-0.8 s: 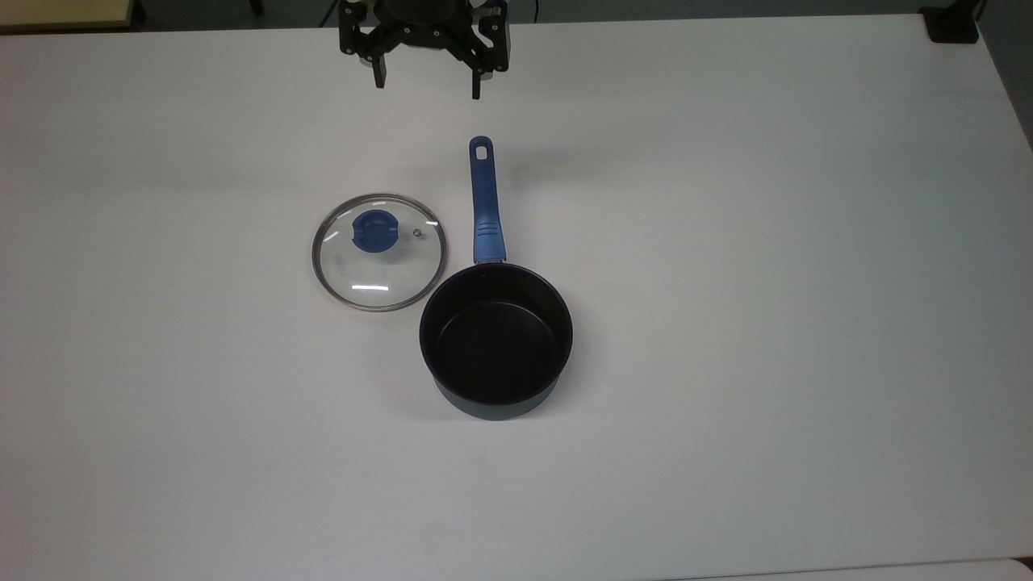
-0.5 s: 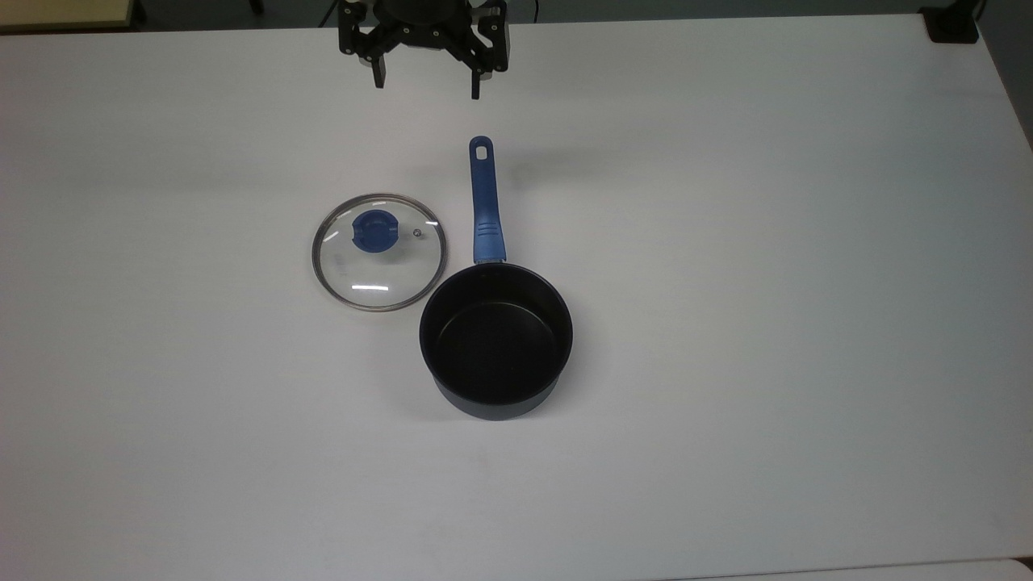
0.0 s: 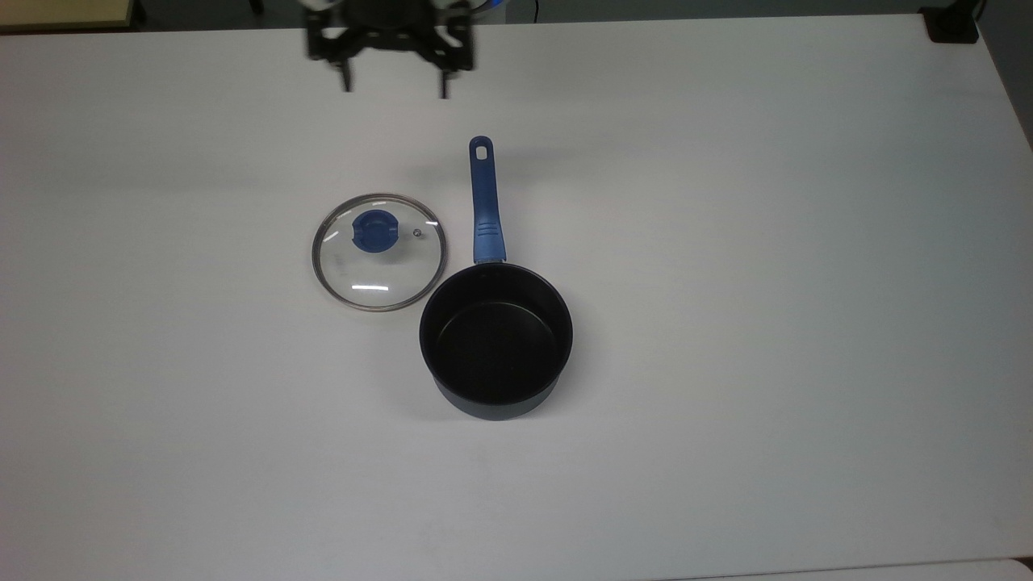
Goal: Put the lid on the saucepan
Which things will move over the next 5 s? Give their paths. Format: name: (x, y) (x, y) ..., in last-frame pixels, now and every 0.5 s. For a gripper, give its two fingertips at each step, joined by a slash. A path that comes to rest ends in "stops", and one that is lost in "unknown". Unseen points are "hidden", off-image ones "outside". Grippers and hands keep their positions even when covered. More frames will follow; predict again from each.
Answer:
glass lid with blue knob: (379, 252) (379, 252) (379, 252) (381, 257) (383, 260) (383, 261) (373, 258) (358, 261) (447, 306) (494, 333) (494, 327)
black two-finger gripper: (347, 90)/(444, 98) (304, 130)/(392, 127) (313, 206)/(392, 203) (321, 227)/(398, 222) (330, 237)/(406, 233) (346, 249)/(411, 247) (352, 256)/(398, 256) (339, 256)/(384, 259) (427, 296)/(476, 298) (473, 321)/(524, 323) (473, 319)/(523, 318)

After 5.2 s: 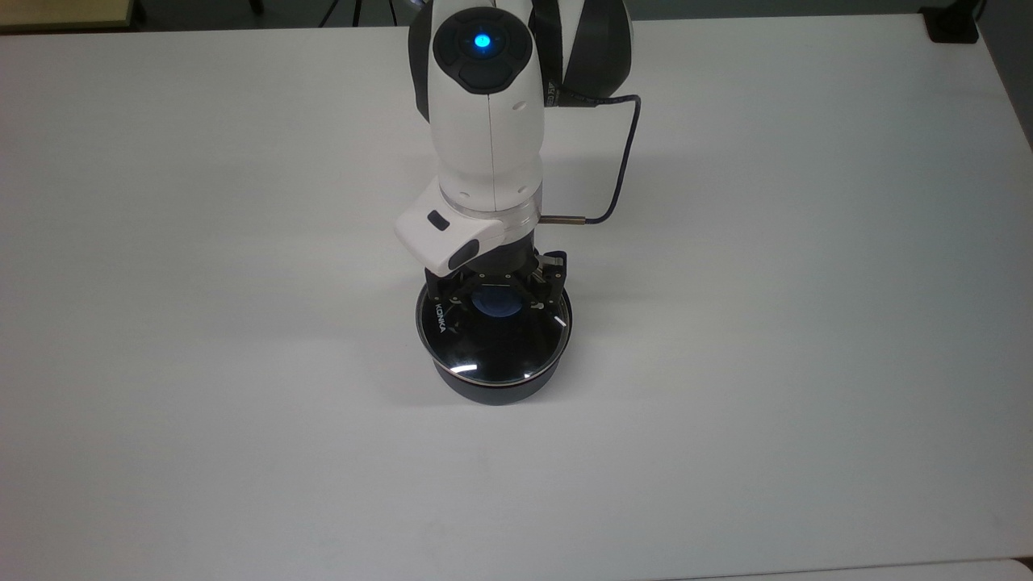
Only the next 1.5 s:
black two-finger gripper: (473, 315)/(523, 313) (473, 303)/(528, 303) (460, 305)/(533, 302) (447, 307)/(542, 303)

